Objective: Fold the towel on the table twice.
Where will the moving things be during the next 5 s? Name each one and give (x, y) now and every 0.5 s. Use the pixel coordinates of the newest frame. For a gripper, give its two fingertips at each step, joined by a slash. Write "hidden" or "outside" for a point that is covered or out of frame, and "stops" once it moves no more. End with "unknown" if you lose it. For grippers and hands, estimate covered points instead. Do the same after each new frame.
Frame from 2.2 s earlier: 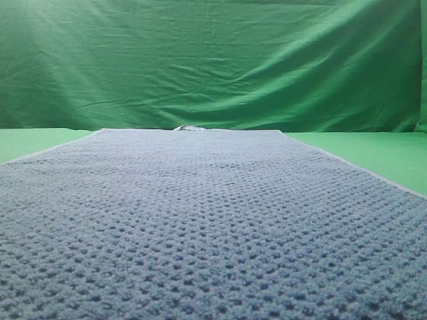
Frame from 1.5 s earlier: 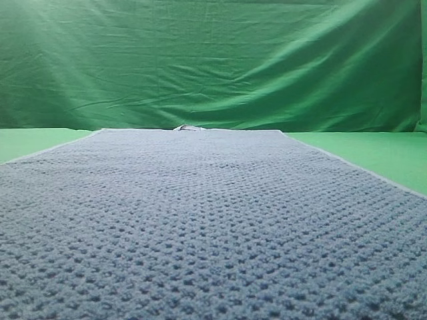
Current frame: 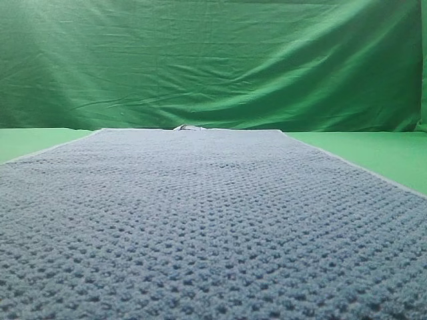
blue knitted towel: (212, 225) (212, 225) (212, 225) (212, 225) (212, 225) (212, 225) (212, 225) (212, 225) (212, 213) (211, 162) (211, 111)
left gripper: outside outside outside (2, 86)/(13, 83) (8, 102)/(24, 100) (19, 132)/(43, 131) (16, 144)/(50, 144) (9, 152)/(54, 153) (12, 144)/(60, 144) (45, 81)/(74, 81) (79, 19)/(88, 18)
right gripper: outside outside outside (338, 85)/(347, 88) (330, 104)/(350, 106) (316, 136)/(356, 137) (307, 147)/(352, 147) (299, 153)/(345, 152) (294, 141)/(337, 140) (298, 74)/(324, 74) (303, 7)/(311, 8)

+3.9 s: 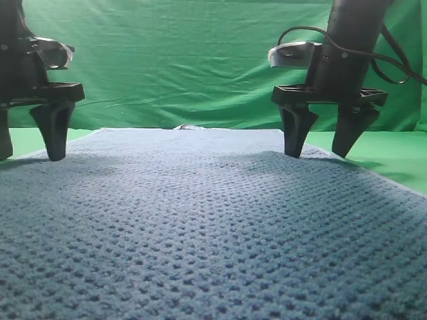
blue knitted towel: (212, 225) (212, 174) (211, 123) (214, 68) (210, 67) (208, 72) (209, 74) (210, 78) (210, 86) (211, 105) (214, 127)
left gripper: (4, 159)/(57, 159) (37, 96)/(71, 96) (71, 34)/(84, 33) outside outside outside outside outside outside outside (16, 66)/(24, 64)
right gripper: (293, 157)/(340, 156) (297, 90)/(327, 90) (302, 23)/(314, 24) outside outside outside outside outside outside outside (372, 55)/(380, 57)

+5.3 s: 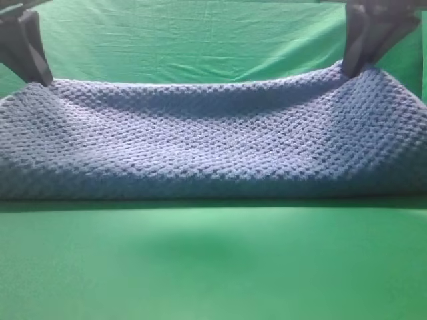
blue knitted towel: (215, 137) (216, 147) (215, 155) stops
left gripper: (41, 85)/(49, 83) (60, 105)/(68, 103) (63, 114)/(71, 112) outside outside outside outside outside outside outside outside
right gripper: (345, 73)/(352, 76) (318, 94)/(326, 96) (310, 111)/(317, 113) outside outside outside outside outside outside outside outside

